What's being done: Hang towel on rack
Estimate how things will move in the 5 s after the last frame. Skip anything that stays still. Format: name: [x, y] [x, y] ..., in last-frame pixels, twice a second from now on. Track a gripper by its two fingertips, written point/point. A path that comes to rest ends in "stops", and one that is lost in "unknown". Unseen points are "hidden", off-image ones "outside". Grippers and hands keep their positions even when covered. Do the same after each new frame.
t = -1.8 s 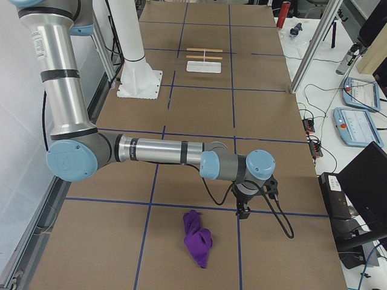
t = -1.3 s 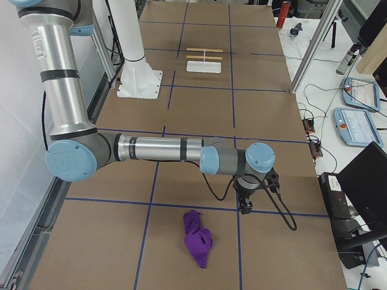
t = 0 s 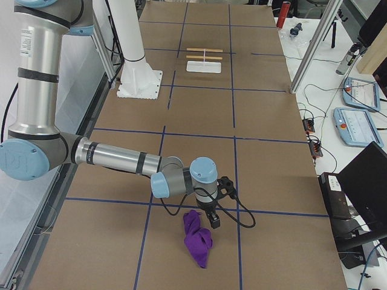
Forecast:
purple towel: [198, 239] [198, 240] [198, 240] [207, 210] [219, 170] [231, 129] [227, 100] [220, 83] [219, 73] [218, 63] [218, 61]
robot's left gripper: outside/[225, 1] outside/[226, 1] outside/[226, 1] outside/[227, 0] outside [239, 6]/[235, 10] [235, 22]/[237, 24] [224, 44]/[230, 43] [216, 54]/[224, 53] stops
robot's right gripper: [205, 207]/[214, 225] [196, 224]/[204, 236] [201, 234]/[201, 234] [221, 209]/[222, 209] [244, 161]/[245, 162] [241, 114]/[241, 114] [228, 88]/[228, 89] [220, 70]/[220, 70] [219, 59]/[219, 60] [219, 51]/[219, 51] [219, 47]/[219, 47]

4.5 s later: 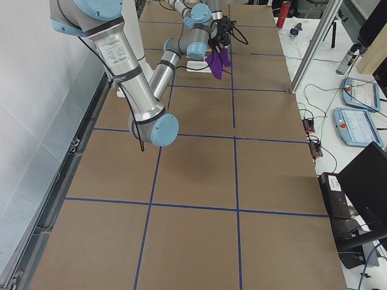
purple towel: [218, 62] [218, 60] [218, 59] [219, 57] [216, 63] [213, 70] [211, 65] [209, 53] [209, 54] [210, 57] [210, 58]
robot's left gripper: [215, 56]/[224, 55] [216, 56]/[226, 54] [217, 58]/[225, 56] [219, 58]/[220, 58] [219, 58]/[219, 58] [217, 54]/[217, 54] [213, 48]/[213, 48] [209, 44]/[209, 44] [209, 43]/[209, 43] [211, 38]/[211, 40] [223, 16]/[219, 21]
robot's right gripper: [219, 51]/[219, 51] [219, 47]/[219, 47] [219, 45]/[219, 45] [220, 45]/[220, 45] [217, 49]/[218, 52] [214, 62]/[217, 75] [218, 83]/[222, 93] [225, 106]/[232, 117] [228, 119]/[237, 131] [229, 126]/[238, 139] [227, 151]/[236, 168]

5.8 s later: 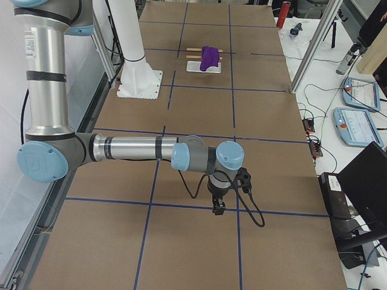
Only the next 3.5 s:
robot's left gripper: outside/[218, 4] [215, 1]/[213, 5] outside/[215, 1] outside stops

